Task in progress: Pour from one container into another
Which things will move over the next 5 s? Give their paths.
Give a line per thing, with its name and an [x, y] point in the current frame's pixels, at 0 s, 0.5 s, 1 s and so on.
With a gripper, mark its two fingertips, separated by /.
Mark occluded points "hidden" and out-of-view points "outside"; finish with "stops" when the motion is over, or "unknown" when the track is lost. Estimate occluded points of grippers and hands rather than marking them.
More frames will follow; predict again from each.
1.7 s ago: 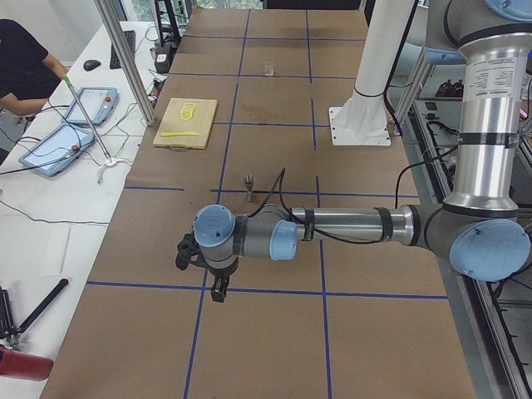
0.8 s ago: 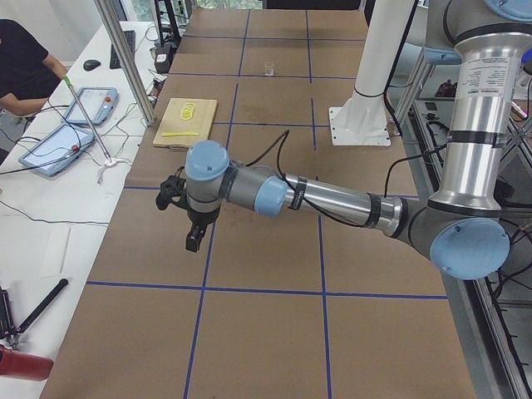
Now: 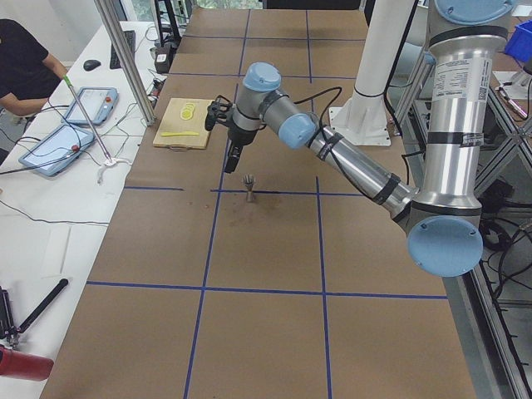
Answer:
robot's left gripper: [229, 171]/[235, 150] [260, 168]/[260, 146] [274, 177]/[273, 156] [281, 189]/[277, 170] [266, 196]/[263, 178] [259, 194]/[256, 177] [257, 196]/[254, 180] [255, 197]/[253, 181] [249, 198]/[247, 184] stops
robot's right gripper: [260, 4]/outside [260, 7]/[258, 2] [259, 8]/[257, 3] [256, 9]/[255, 4] [257, 16]/[258, 10] [264, 28]/[265, 20] [272, 38]/[273, 30] [277, 39]/[277, 32] [279, 45]/[279, 37] [280, 50]/[279, 42] [282, 52]/[280, 44]

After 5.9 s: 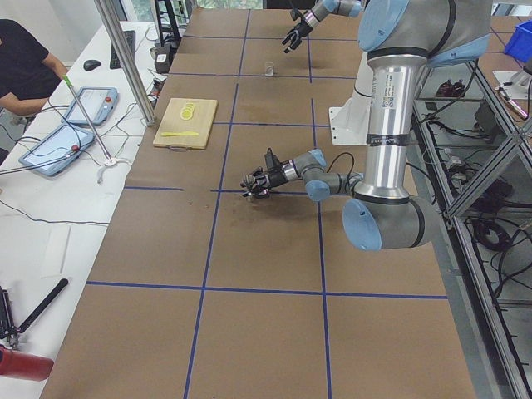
steel jigger: [249, 188] [247, 179] [245, 169] [243, 156] [241, 143] stops
robot's left gripper: [243, 196]/[242, 186] [240, 190]/[240, 186] [240, 170]/[240, 167] [238, 158]/[238, 154] [237, 149]/[237, 145] stops
robot's right gripper: [284, 54]/[282, 46] [284, 54]/[282, 46] [284, 54]/[282, 46] [285, 58]/[283, 50] [283, 65]/[281, 56] [279, 68]/[277, 59] [271, 73]/[271, 63] [268, 74]/[268, 64] [268, 76]/[268, 67] stops

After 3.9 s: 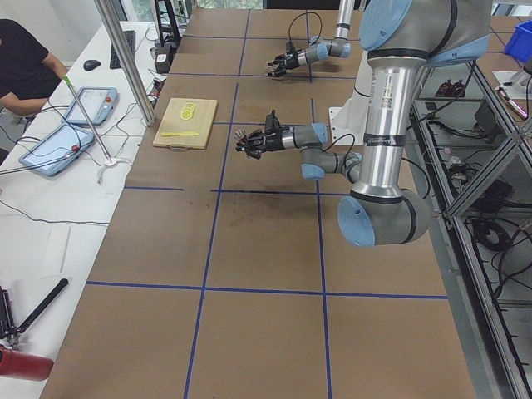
steel jigger: [241, 141] [241, 141] [241, 140] [241, 140] [242, 131] [243, 121] [246, 113] [254, 104] [258, 101] stops
small clear glass beaker: [269, 69] [269, 69] [269, 69] [269, 69] [266, 66] [261, 63] [256, 58] [251, 56] [249, 57] [249, 60] [252, 63]
robot's left gripper: [236, 150]/[237, 146] [237, 149]/[237, 146] [237, 148]/[237, 145] [236, 146]/[237, 142] [237, 141]/[238, 138] [238, 127]/[239, 124] [244, 117]/[245, 115] [252, 109]/[254, 107] [257, 106]/[259, 103] [256, 105]/[259, 102] [255, 101]/[258, 99]
robot's right gripper: [268, 75]/[268, 67] [267, 77]/[267, 69] [267, 76]/[267, 70] [265, 74]/[265, 68] [262, 70]/[262, 65] [259, 68]/[257, 62] [253, 63]/[250, 57] [250, 63]/[247, 56] [248, 64]/[244, 56] [251, 68]/[246, 60] [254, 73]/[248, 65]

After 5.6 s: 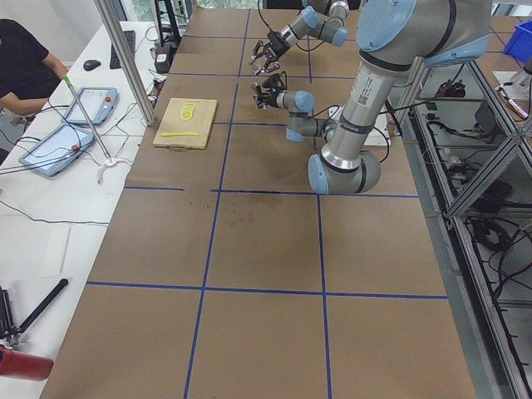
small clear glass beaker: [256, 67] [253, 65] [250, 63] [247, 62] [248, 61] [248, 60] [249, 59] [250, 58] stops
robot's right gripper: [255, 75]/[249, 66] [252, 72]/[245, 63] [248, 69]/[241, 60] [246, 67]/[240, 58] [247, 67]/[240, 58] [247, 66]/[241, 58] [247, 64]/[240, 56] [249, 66]/[243, 57] [250, 66]/[244, 58] [251, 63]/[245, 55] [251, 63]/[245, 54]

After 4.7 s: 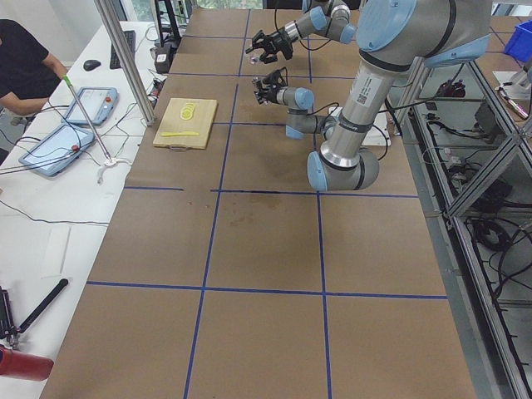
steel jigger: [258, 89] [258, 88] [255, 88] [247, 102] [237, 120] [226, 138] [223, 155] [223, 172] [231, 180] [242, 183] [248, 185]
robot's left gripper: [256, 93]/[259, 91] [256, 92]/[258, 90] [254, 91]/[256, 89] [242, 97]/[245, 95] [229, 109]/[232, 107] [219, 139]/[221, 136] [217, 162]/[219, 159] [213, 178]/[214, 174] [229, 183]/[229, 179] [238, 187]/[238, 183] [243, 189]/[243, 185]
robot's right gripper: [251, 63]/[245, 54] [250, 63]/[245, 53] [248, 60]/[243, 49] [247, 53]/[243, 43] [252, 53]/[250, 45] [257, 58]/[257, 52] stops

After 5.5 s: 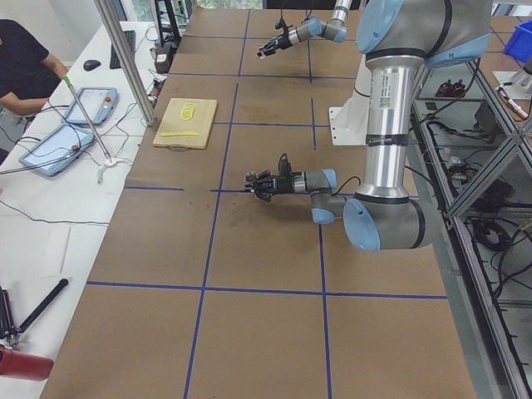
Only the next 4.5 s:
robot's left gripper: [245, 190]/[245, 186] [245, 190]/[245, 187] [245, 191]/[245, 187] [245, 191]/[245, 187] [245, 191]/[246, 186] [245, 192]/[246, 185] [246, 193]/[246, 184] [249, 197]/[251, 179] [252, 194]/[255, 177] [255, 196]/[259, 178]

